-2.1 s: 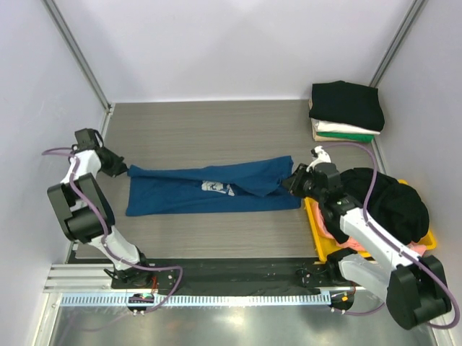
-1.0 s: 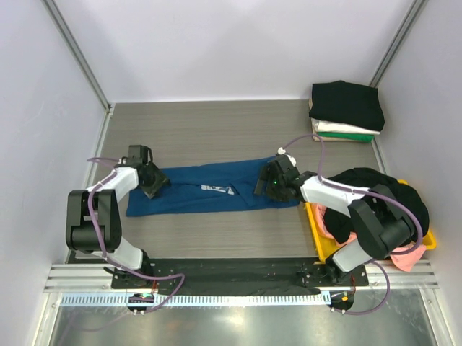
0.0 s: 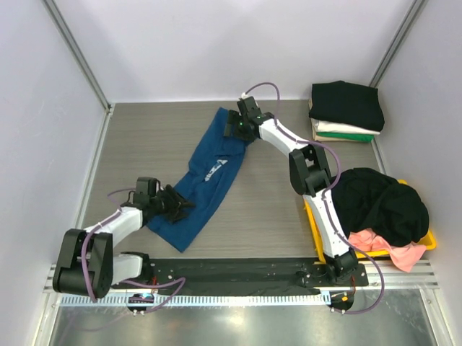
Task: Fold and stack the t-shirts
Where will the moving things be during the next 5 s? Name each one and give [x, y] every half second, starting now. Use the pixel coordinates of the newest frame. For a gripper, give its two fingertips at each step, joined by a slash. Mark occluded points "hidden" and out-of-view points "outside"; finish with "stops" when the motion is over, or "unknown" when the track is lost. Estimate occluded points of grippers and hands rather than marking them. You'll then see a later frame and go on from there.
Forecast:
blue t-shirt: [203, 181] [200, 184] [200, 180] [200, 180] [200, 180] [203, 180] [215, 188] [217, 189] [217, 189] [217, 188] [214, 181]
robot's left gripper: [188, 214]/[194, 206] [198, 233]/[204, 222] [194, 185]/[203, 177] [161, 205]/[176, 195] [160, 226]/[173, 214] [163, 229]/[174, 217] [172, 236]/[185, 227] [184, 257]/[197, 250] [200, 257]/[208, 253] [202, 244]/[202, 244] [191, 228]/[191, 228]
robot's right gripper: [223, 138]/[239, 141] [214, 127]/[228, 131] [209, 123]/[223, 125] [230, 146]/[249, 147] [225, 236]/[244, 234] [214, 238]/[217, 237] [252, 243]/[252, 243] [241, 247]/[251, 246] [246, 248]/[250, 248] [248, 253]/[249, 253] [236, 226]/[236, 226]

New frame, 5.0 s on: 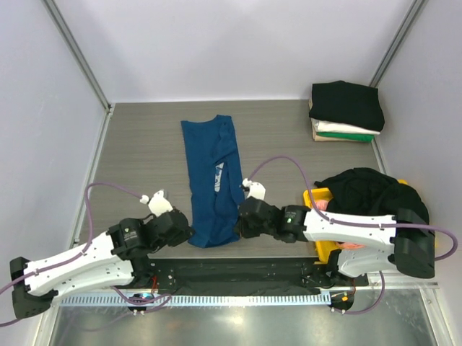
blue t-shirt: [214, 182] [214, 168] [212, 164] [212, 163] [212, 162] [212, 162] [212, 162] [212, 162] [212, 162] [213, 163] [218, 173]
robot's left gripper: [192, 230]/[192, 230] [187, 195]/[187, 195] [188, 170]/[188, 170] [189, 166]/[189, 166] [183, 132]/[186, 130] [172, 172]/[176, 169] [164, 199]/[169, 197] [165, 196]/[170, 194] [166, 196]/[172, 194] [168, 196]/[173, 194] [186, 221]/[194, 218]
robot's right gripper: [236, 229]/[236, 229] [239, 189]/[239, 189] [234, 167]/[234, 167] [231, 160]/[232, 160] [232, 123]/[244, 126] [211, 173]/[223, 172] [204, 166]/[216, 165] [241, 144]/[255, 145] [243, 186]/[255, 189] [235, 196]/[240, 197] [244, 214]/[244, 214]

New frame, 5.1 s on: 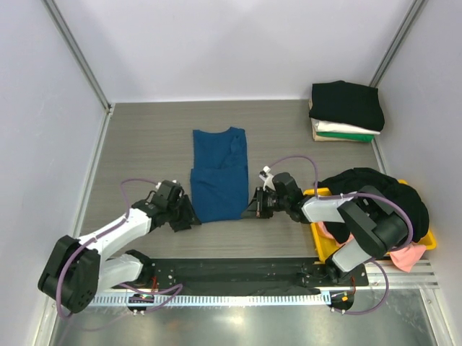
blue t-shirt: [219, 175] [220, 176] [221, 178] [220, 180] [219, 183] [217, 184] [220, 181] [218, 174] [214, 167] stops
robot's left gripper: [191, 226]/[200, 222] [195, 222]/[202, 218] [196, 221]/[201, 217] [197, 221]/[197, 221] [190, 225]/[190, 225] [186, 204]/[186, 204] [189, 178]/[189, 178] [187, 155]/[187, 155] [177, 150]/[185, 143] [189, 157]/[202, 151] [201, 186]/[209, 183]
robot's right gripper: [242, 215]/[242, 215] [242, 217]/[242, 217] [244, 220]/[244, 220] [245, 222]/[245, 222] [248, 225]/[248, 225] [250, 204]/[250, 204] [253, 173]/[254, 173] [244, 149]/[244, 150] [235, 138]/[248, 141] [228, 155]/[236, 156] [231, 190]/[235, 191]

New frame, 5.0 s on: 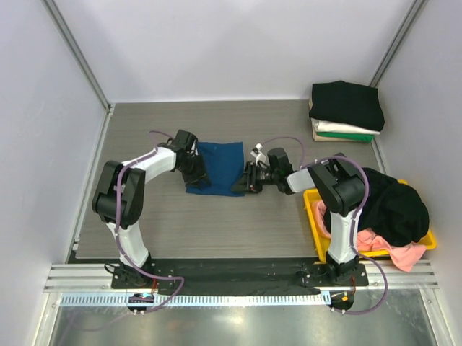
blue t-shirt: [217, 169] [215, 175] [215, 175] [215, 175] [215, 176] [222, 177] [262, 168] [297, 145] [319, 115] [330, 99] [338, 92]
robot's left gripper: [200, 186]/[209, 183] [176, 165]/[190, 163] [153, 196]/[169, 192] [150, 195]/[167, 191] [150, 194]/[166, 190] [150, 194]/[166, 190] [152, 194]/[169, 190] [156, 195]/[172, 191] [158, 196]/[174, 192] stops
robot's right gripper: [230, 191]/[234, 193] [217, 195]/[232, 195] [246, 170]/[264, 173] [235, 166]/[252, 169] [234, 176]/[236, 176] [246, 174]/[247, 174] [283, 160]/[284, 160] [312, 133]/[313, 132] [328, 101]/[329, 100] [345, 87]/[347, 86] [358, 76]/[360, 76]

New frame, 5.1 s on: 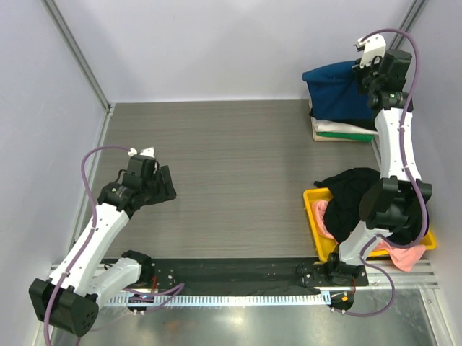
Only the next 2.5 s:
robot's right gripper: [358, 77]/[360, 76] [362, 80]/[364, 79] [352, 93]/[375, 90] [380, 56]/[410, 60] [307, 105]/[333, 111] [328, 155]/[354, 166]

